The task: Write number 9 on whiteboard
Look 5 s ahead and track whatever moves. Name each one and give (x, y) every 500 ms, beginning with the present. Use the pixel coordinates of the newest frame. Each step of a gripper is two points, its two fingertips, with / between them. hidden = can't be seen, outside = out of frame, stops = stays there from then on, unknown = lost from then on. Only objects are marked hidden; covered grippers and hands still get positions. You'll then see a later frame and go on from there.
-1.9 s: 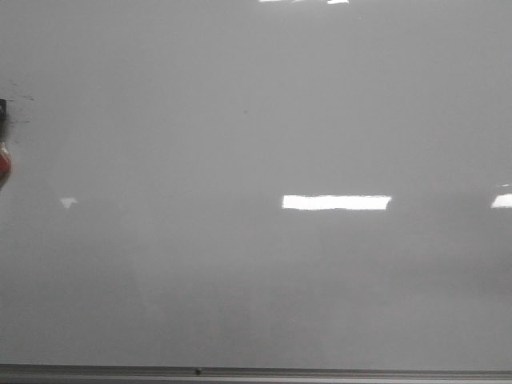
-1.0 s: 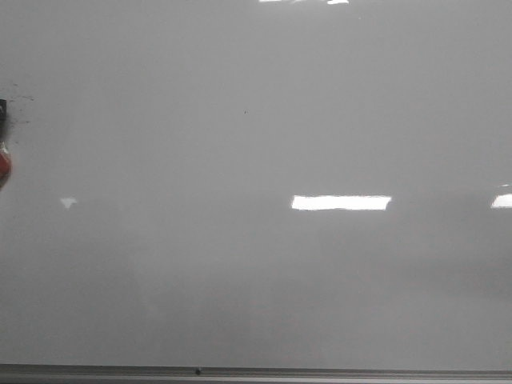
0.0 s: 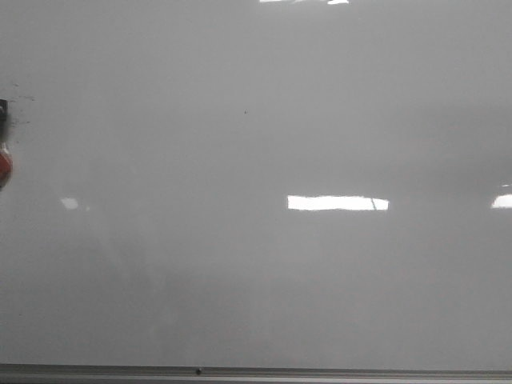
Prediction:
black marker with taped red magnet: (1, 160) (1, 160) (1, 160) (1, 160) (1, 160) (2, 161) (20, 145) (92, 56) (98, 45) (101, 40) (162, 57)
left gripper: outside outside outside outside (16, 193)/(0, 211) (20, 192)/(0, 218) (34, 159)/(11, 191) (89, 108)/(55, 126) (102, 108)/(67, 133) (110, 109)/(73, 138) (118, 81)/(92, 117)

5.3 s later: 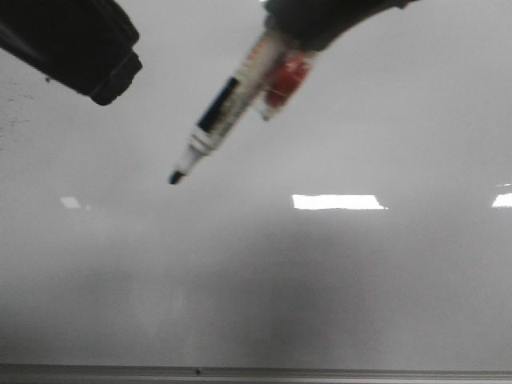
black marker with taped red magnet: (250, 80) (298, 27) (303, 48) (272, 62) (300, 68) (302, 52) (302, 49) (304, 32) (288, 104) (226, 117) (95, 35)
left gripper: (132, 40)/(122, 84) (40, 76)/(26, 112) (34, 50)/(22, 90) (34, 50)/(22, 90) (34, 50)/(22, 90) (34, 50)/(22, 90) (34, 50)/(22, 90) (34, 50)/(22, 90) (34, 51)/(21, 92) (48, 50)/(33, 91) (85, 45)/(62, 87)
right gripper: (298, 38)/(274, 11) (325, 17)/(316, 0) (317, 41)/(315, 22) (286, 55)/(283, 36) (314, 61)/(311, 42) (317, 41)/(314, 22) (317, 38)/(314, 19) (317, 20)/(314, 3) (302, 94)/(296, 75) (292, 141)/(286, 120) outside

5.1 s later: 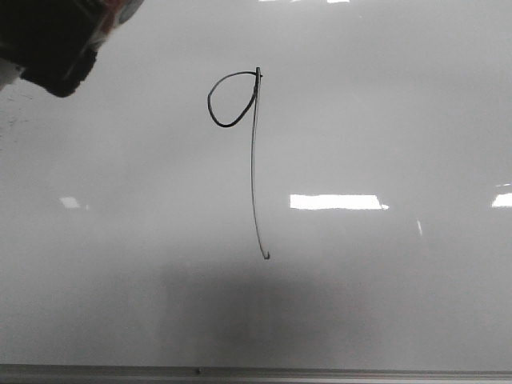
black marker with taped red magnet: (70, 19) (70, 27) (57, 85) (33, 124) (13, 131) (6, 134) stops
left gripper: (92, 44)/(68, 86) (81, 63)/(57, 102) (55, 122)/(25, 145) (39, 136)/(12, 163) (36, 116)/(17, 160) (36, 124)/(22, 168) (30, 116)/(32, 160) outside outside outside outside

